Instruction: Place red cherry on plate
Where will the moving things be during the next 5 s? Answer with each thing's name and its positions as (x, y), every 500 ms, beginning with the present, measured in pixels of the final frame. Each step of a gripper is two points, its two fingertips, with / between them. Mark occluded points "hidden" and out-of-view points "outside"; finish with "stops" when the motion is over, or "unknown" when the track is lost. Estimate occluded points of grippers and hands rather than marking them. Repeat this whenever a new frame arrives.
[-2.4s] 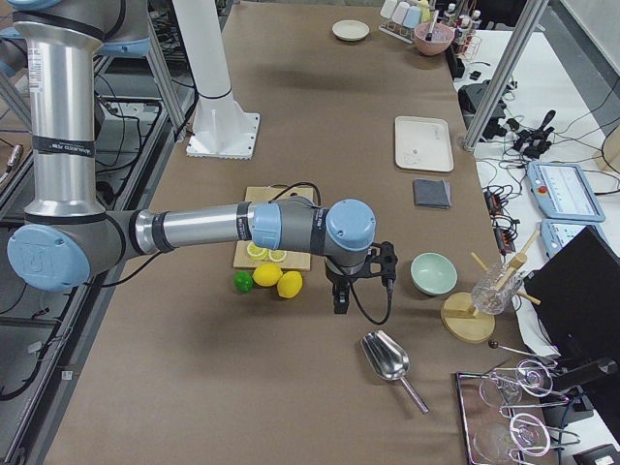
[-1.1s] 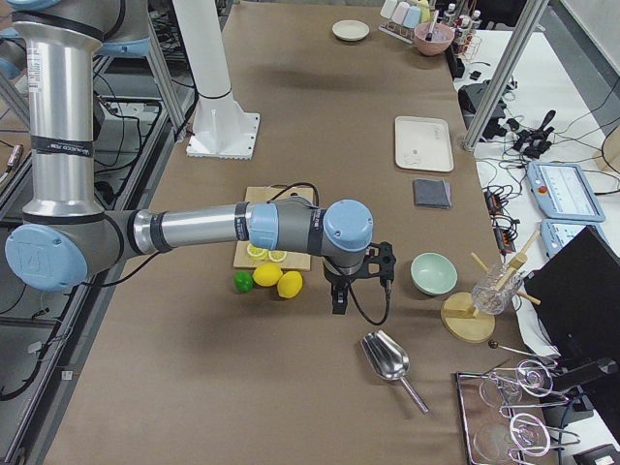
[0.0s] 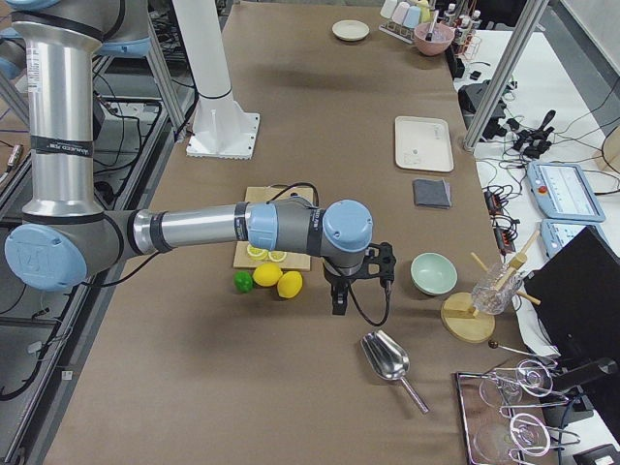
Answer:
robot's left gripper: outside outside outside outside outside outside outside outside/(334, 1) outside/(334, 2) outside/(338, 3) (339, 6)/(342, 12)

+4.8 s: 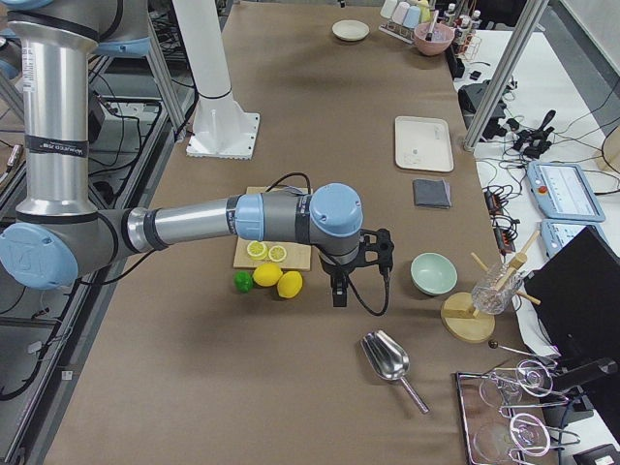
round cream plate: (351, 30) (350, 30) (350, 30) (346, 31) (346, 32) (347, 34) (368, 29) (372, 46) (360, 84) (349, 120) hidden
robot's left gripper: (337, 1)/(340, 7) (338, 13)/(340, 20) (331, 20)/(333, 26) (329, 20)/(330, 27) (332, 25)/(333, 26) (341, 24)/(341, 24) (359, 19)/(360, 19) (377, 33)/(377, 33) (364, 74)/(364, 74) (339, 109)/(340, 109) (331, 117)/(331, 117)
robot's right gripper: (339, 263)/(340, 299) (343, 260)/(343, 296) (341, 262)/(341, 298) (341, 261)/(341, 297) (338, 261)/(338, 297) (337, 261)/(337, 297) (337, 260)/(337, 296) (340, 256)/(340, 292) (344, 247)/(345, 282) (357, 217)/(359, 248) (349, 180)/(350, 207)

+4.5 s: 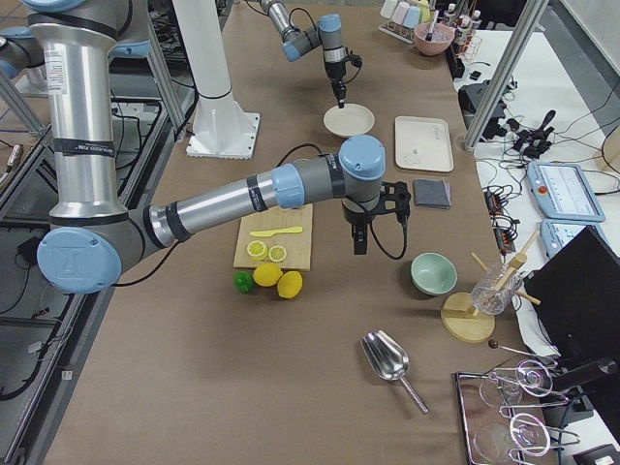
round cream plate: (349, 120) hidden hidden (326, 135) stops
robot's left gripper: (340, 109)/(340, 109) (331, 117)/(331, 117) (322, 121)/(322, 122) (320, 119)/(320, 120) (326, 97)/(330, 103) (337, 87)/(339, 93) (340, 87)/(343, 94) stops
robot's right gripper: (357, 218)/(359, 249) (349, 180)/(350, 207) (338, 166)/(338, 192) (333, 161)/(335, 186) (320, 163)/(324, 185) (305, 176)/(309, 197) (304, 187)/(301, 207) (300, 190)/(293, 209) (299, 192)/(293, 208) (302, 195)/(296, 211) (302, 202)/(297, 215)

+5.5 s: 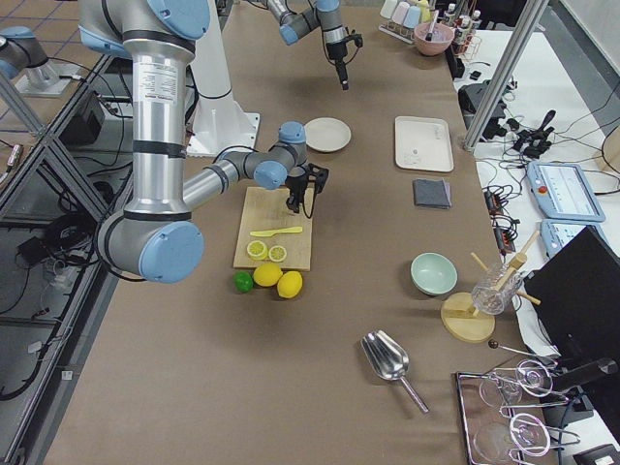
pair of dark red cherries: (294, 201) (294, 201) (294, 201) (300, 183) (308, 160) (316, 137) stops
robot's left gripper: (342, 85)/(344, 91) (342, 85)/(344, 91) (342, 85)/(345, 91) (343, 83)/(345, 89) (352, 73)/(354, 80) (358, 58)/(361, 65) (360, 49)/(362, 57) (360, 48)/(362, 57) (361, 48)/(362, 56) (370, 41)/(372, 49) (373, 20)/(372, 29)
robot's right gripper: (301, 204)/(297, 213) (298, 202)/(293, 212) (297, 203)/(294, 209) (304, 197)/(302, 202) (316, 161)/(314, 167) (323, 134)/(321, 139) (321, 132)/(320, 136) (320, 134)/(319, 140) (327, 119)/(324, 136) (341, 113)/(336, 131) (355, 162)/(357, 182)

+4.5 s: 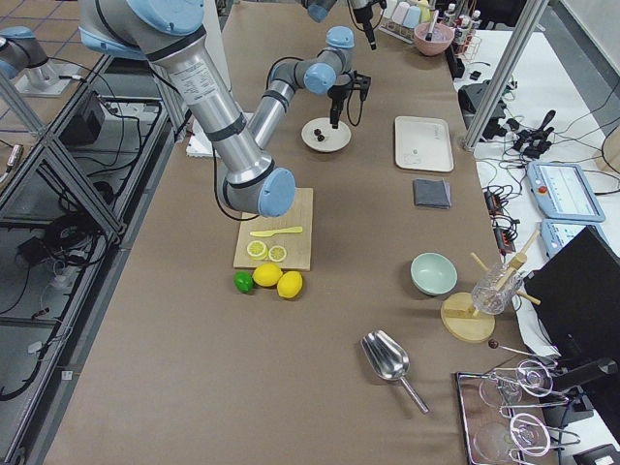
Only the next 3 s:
robot's left gripper: (370, 42)/(372, 49) (373, 20)/(372, 30) outside outside outside stops
robot's right gripper: (340, 113)/(336, 130) (355, 161)/(357, 181) (351, 230)/(356, 259) (333, 291)/(336, 326) (332, 298)/(335, 334) stops

